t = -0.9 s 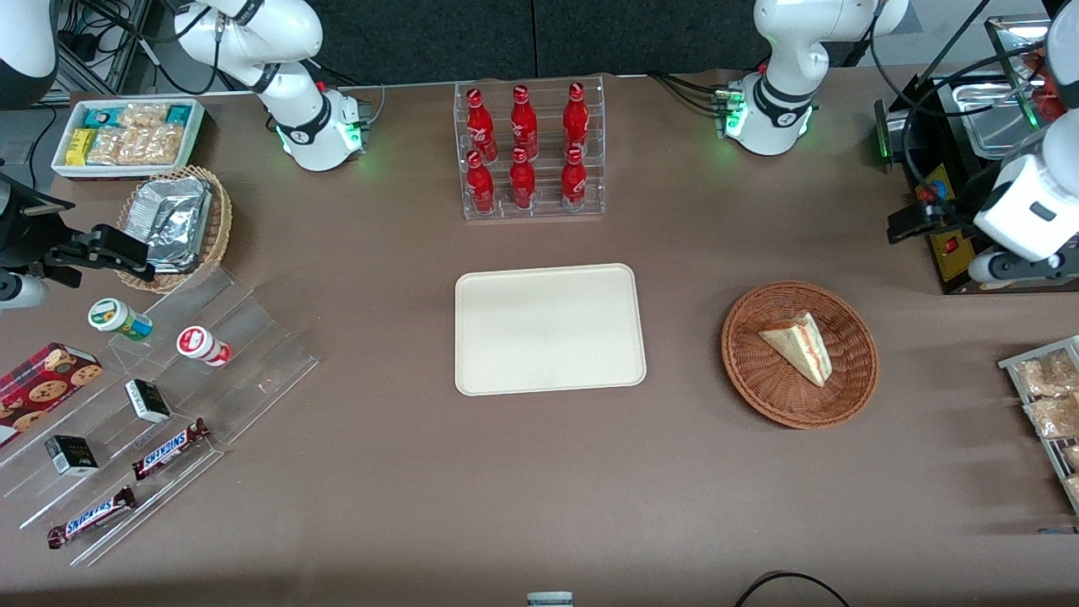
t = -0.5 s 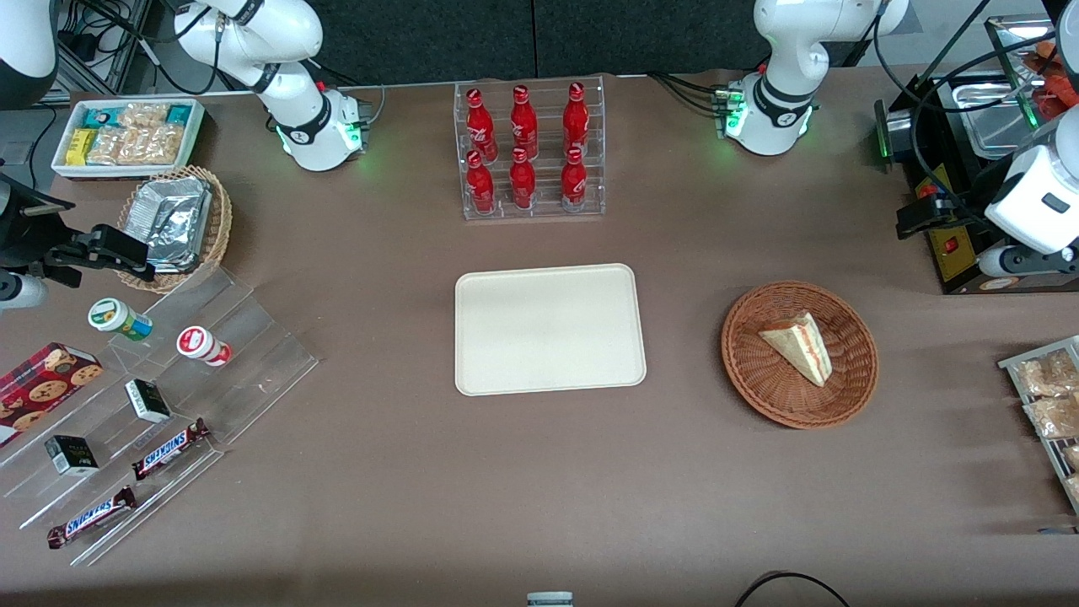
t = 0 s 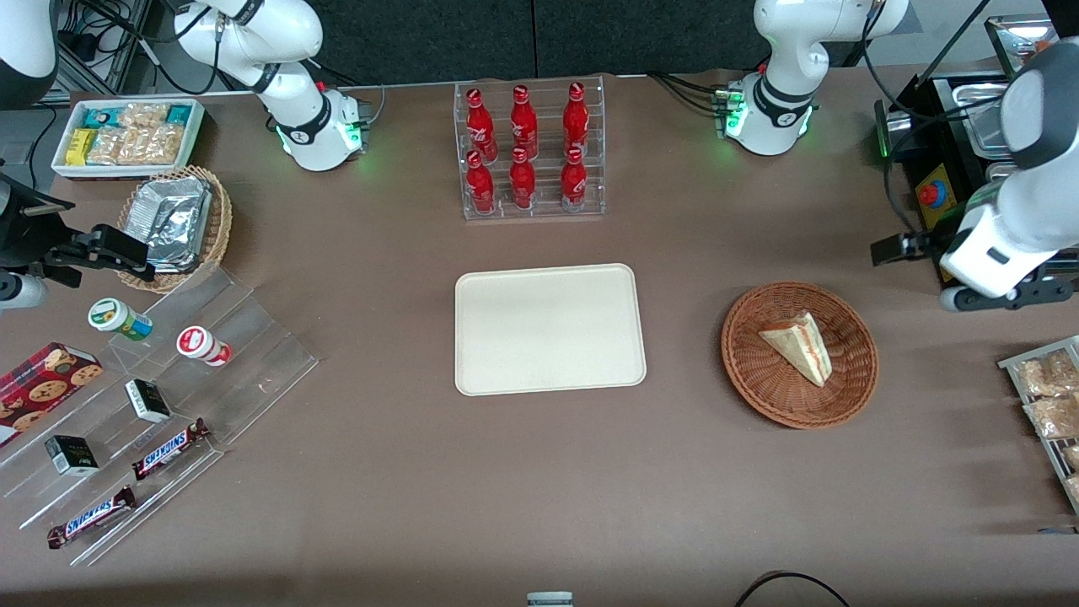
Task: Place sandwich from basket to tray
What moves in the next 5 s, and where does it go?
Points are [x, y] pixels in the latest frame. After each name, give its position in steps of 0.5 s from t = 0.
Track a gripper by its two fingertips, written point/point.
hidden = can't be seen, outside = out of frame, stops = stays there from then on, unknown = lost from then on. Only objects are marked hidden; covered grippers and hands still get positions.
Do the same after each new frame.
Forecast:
triangular sandwich: [801, 346] [801, 346] [801, 346] [801, 346] [801, 346] [801, 346] [801, 346] [797, 347] [744, 354] [646, 346] [576, 335]
gripper: [876, 260]/[938, 252] [848, 308]/[897, 288] [820, 333]/[858, 306] [800, 339]/[834, 311] [796, 345]/[828, 315] [787, 348]/[817, 318] [783, 341]/[803, 320] [794, 330]/[803, 323] [734, 322]/[741, 318] [627, 308]/[635, 306] [559, 301]/[567, 301]

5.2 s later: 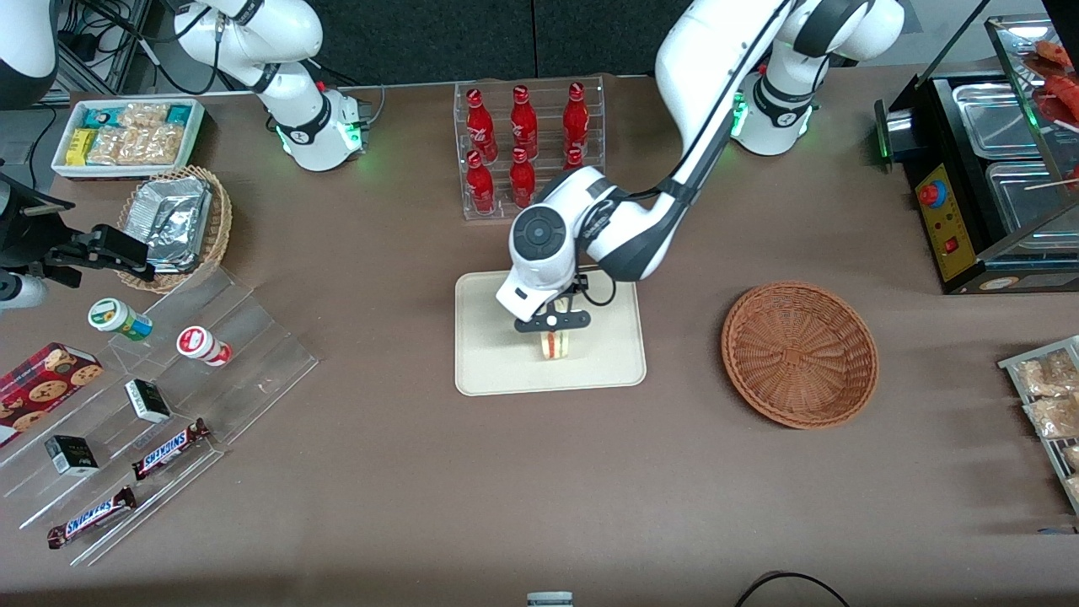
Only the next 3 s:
gripper: [550, 298]/[557, 298] [543, 296]/[550, 296] [535, 299]/[559, 297] [520, 304]/[566, 299] [563, 325]/[612, 314] [646, 354]/[697, 340] [741, 335]/[798, 332]

